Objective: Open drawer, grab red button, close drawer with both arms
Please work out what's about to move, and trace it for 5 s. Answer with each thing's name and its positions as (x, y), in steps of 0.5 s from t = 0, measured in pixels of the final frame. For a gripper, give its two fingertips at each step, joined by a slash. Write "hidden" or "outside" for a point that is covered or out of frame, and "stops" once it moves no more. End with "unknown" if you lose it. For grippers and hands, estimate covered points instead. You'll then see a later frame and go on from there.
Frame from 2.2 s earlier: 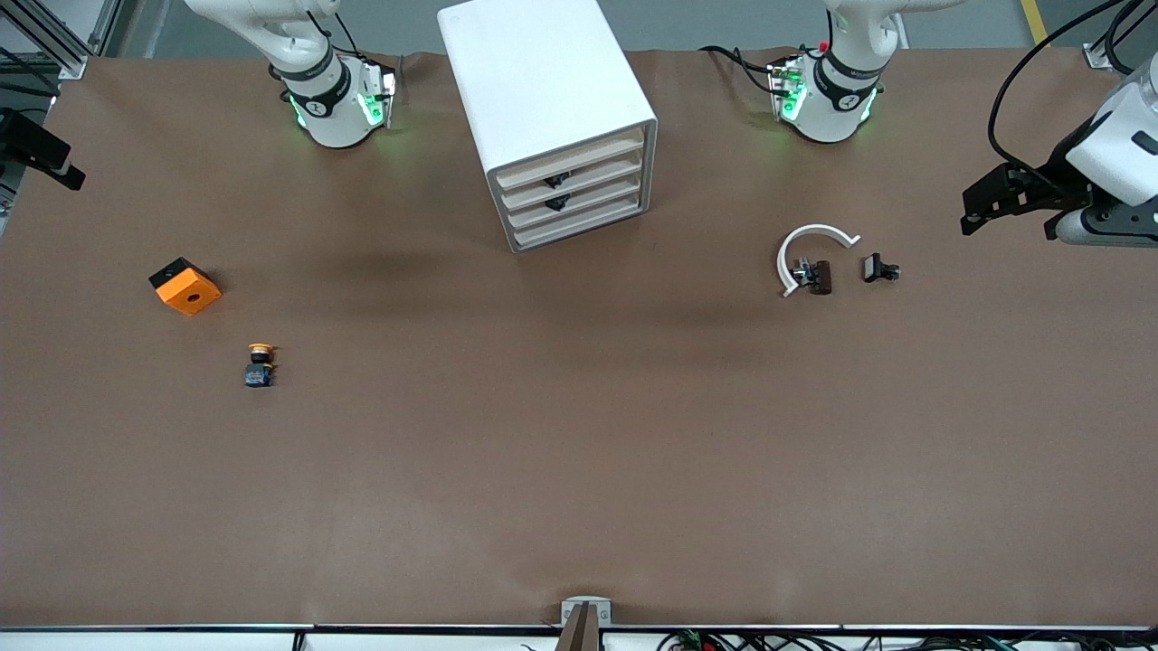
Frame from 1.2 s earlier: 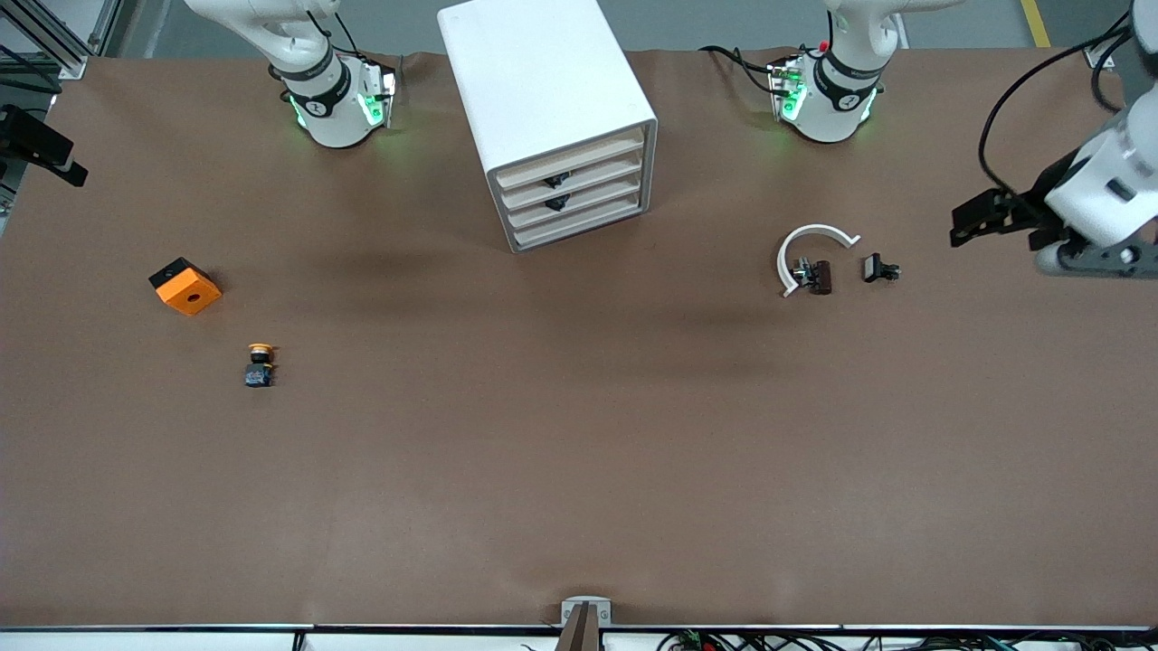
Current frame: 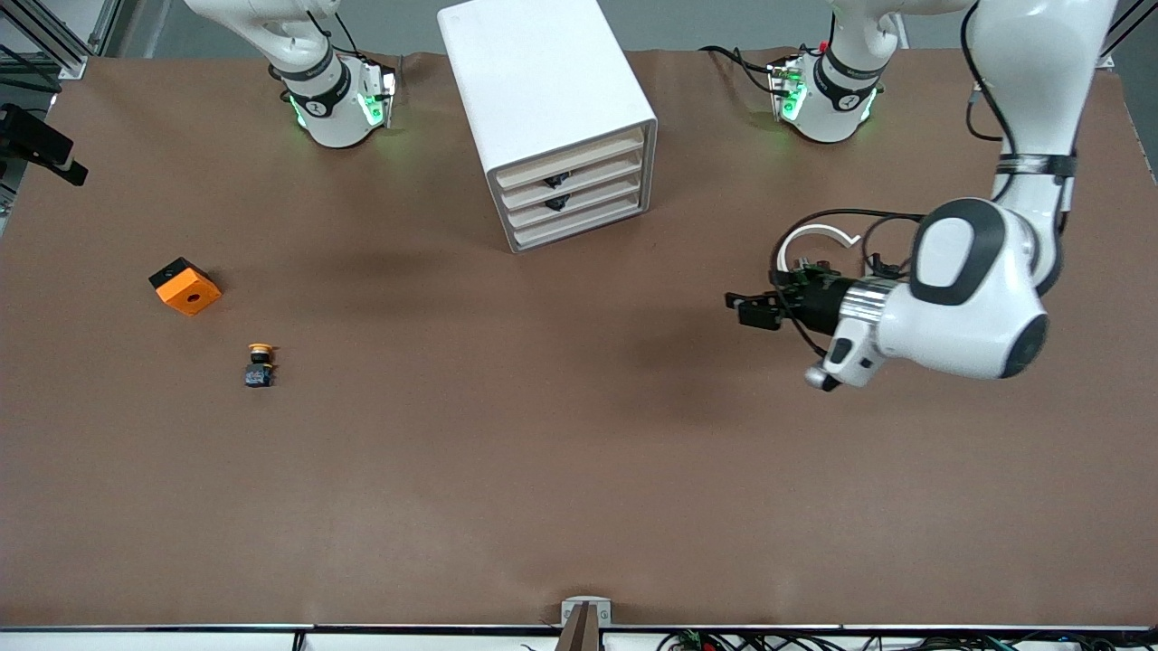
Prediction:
white drawer: (552, 130) (552, 130) (552, 130) (552, 130) (552, 130) (552, 130) (552, 130) (552, 131) (558, 143) (570, 172) (577, 187)
red push button: (559, 175) (559, 175) (559, 175) (559, 175) (559, 175) (559, 175) (559, 175) (559, 175) (564, 181) (579, 199) (588, 215)
robot's left gripper: (727, 298)/(767, 276) (691, 253)/(732, 215) (698, 226)/(723, 184) (671, 216)/(676, 181) (634, 195)/(636, 163) (622, 182)/(623, 158) (619, 173)/(619, 157) (618, 167)/(618, 162) (622, 173)/(622, 169) (636, 201)/(636, 197) (643, 217)/(643, 213)
robot's right gripper: (4, 173)/(81, 178) (5, 173)/(81, 178) (9, 171)/(85, 176) (10, 172)/(87, 176) (10, 172)/(87, 176) (10, 171)/(87, 176) (10, 171)/(87, 176) (10, 171)/(87, 176) (7, 171)/(84, 176) (60, 212)/(131, 216) (90, 243)/(158, 246)

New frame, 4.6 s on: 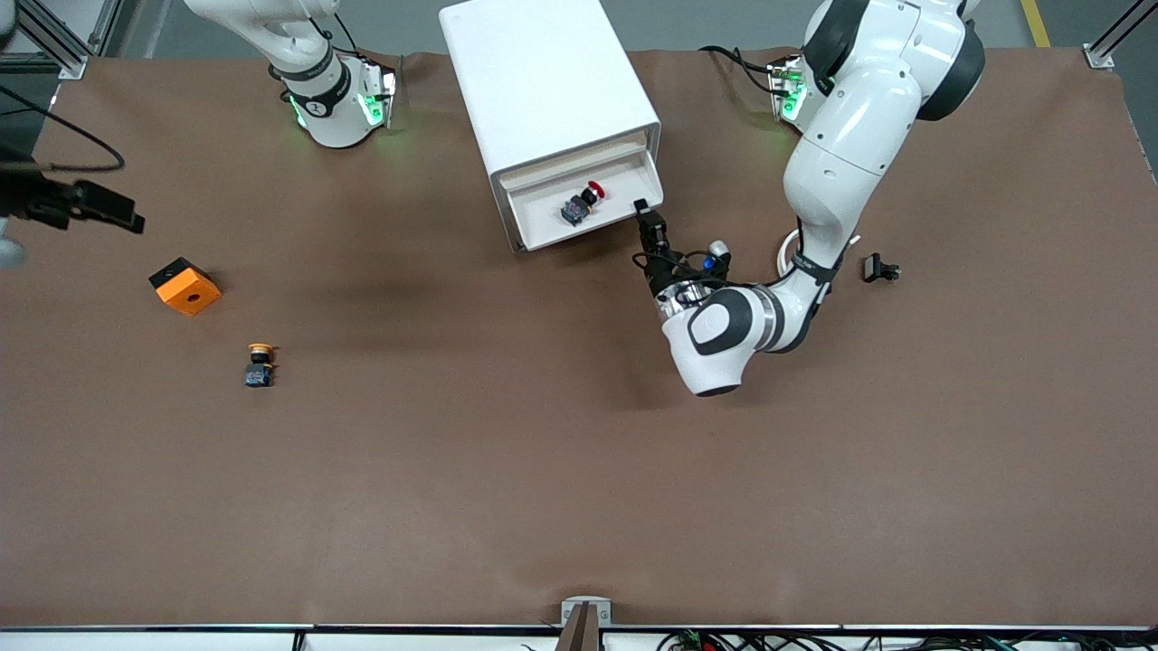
white drawer: (572, 175) (578, 188) (584, 202) (590, 215) stops
red push button: (583, 203) (589, 216) (595, 230) (601, 244) (601, 244) (601, 244) (601, 244) (601, 244) (603, 247) (572, 255) (528, 265)
robot's left gripper: (637, 204)/(637, 200) (645, 221)/(645, 216) (652, 235)/(652, 231) (657, 244)/(657, 240) (657, 248)/(657, 238) (661, 263)/(661, 237) (654, 260)/(662, 229) (667, 261)/(696, 222) (699, 276)/(742, 243) (694, 316)/(740, 288) (678, 347)/(725, 319)
robot's right gripper: (70, 223)/(140, 226) (93, 243)/(161, 246) (158, 236)/(224, 249) (338, 196)/(397, 223) (476, 193)/(526, 225) (550, 212)/(592, 244) (558, 229)/(598, 261) (565, 237)/(603, 269) (568, 237)/(605, 267) (581, 245)/(598, 259) (564, 258)/(582, 272)

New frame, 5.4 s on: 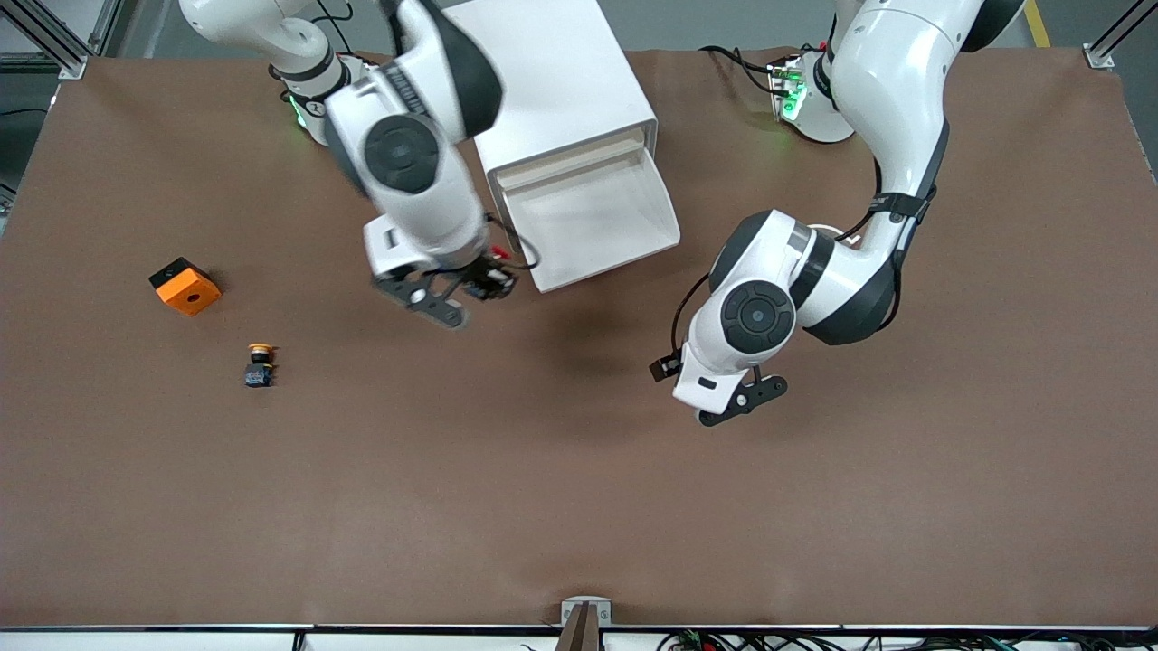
white drawer: (588, 213) (587, 213) (587, 212) (586, 212) (574, 183) (562, 154) (552, 130) stops
red push button: (490, 273) (430, 302) (369, 330) (308, 359) stops
robot's left gripper: (666, 368)/(716, 346) (631, 356)/(681, 338) (585, 309)/(633, 292) (574, 288)/(621, 271) (560, 266)/(605, 248) (549, 236)/(592, 215) (541, 223)/(582, 200) (539, 219)/(580, 196) (539, 220)/(580, 196) (564, 267)/(607, 243) (667, 277)/(722, 263)
robot's right gripper: (468, 280)/(491, 292) (346, 338)/(370, 343) (320, 363)/(342, 365) (293, 374)/(315, 375) (282, 380)/(303, 380) (291, 378)/(311, 378) (292, 377)/(312, 377) (292, 377)/(314, 376) (277, 375)/(323, 374) (249, 366)/(299, 366) (172, 314)/(230, 313)

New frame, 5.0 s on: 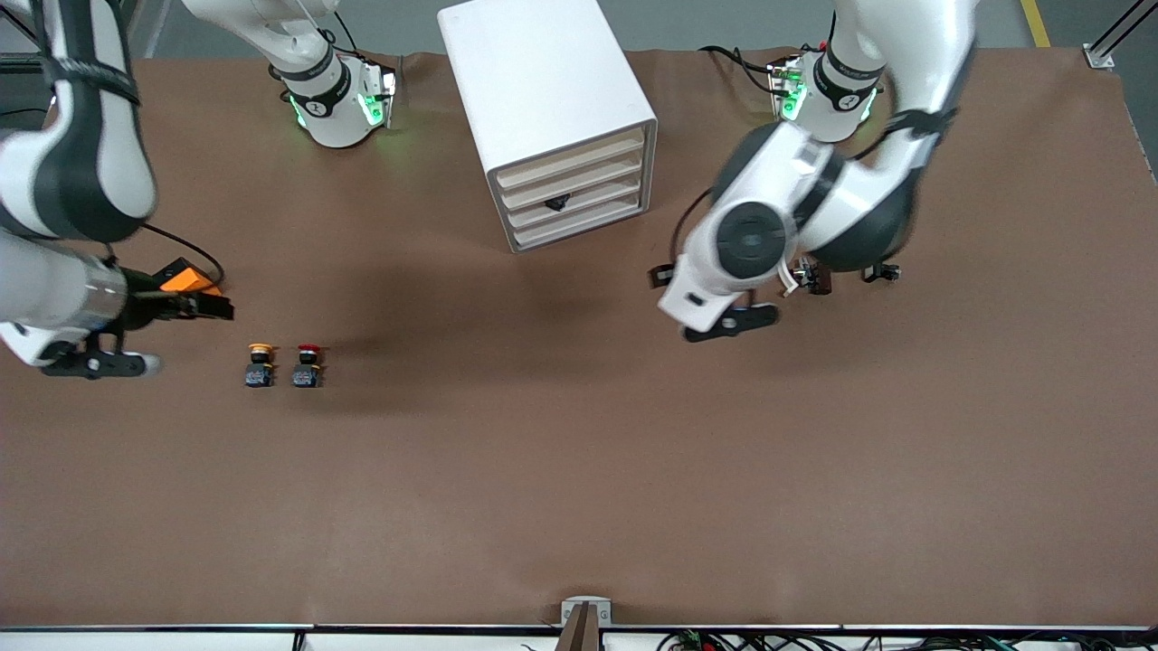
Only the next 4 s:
robot's left gripper: (666, 277)/(721, 263) (806, 266)/(869, 261) (863, 282)/(930, 281) (923, 278)/(994, 279) (933, 253)/(1006, 253) (952, 248)/(1028, 248) (946, 246)/(1024, 248) (937, 240)/(1014, 243) (945, 235)/(1023, 237)
robot's right gripper: (173, 314)/(231, 314) (92, 265)/(161, 267) (37, 250)/(113, 254) (20, 242)/(98, 245) outside/(71, 221) (15, 193)/(89, 197) (13, 178)/(89, 182) stops

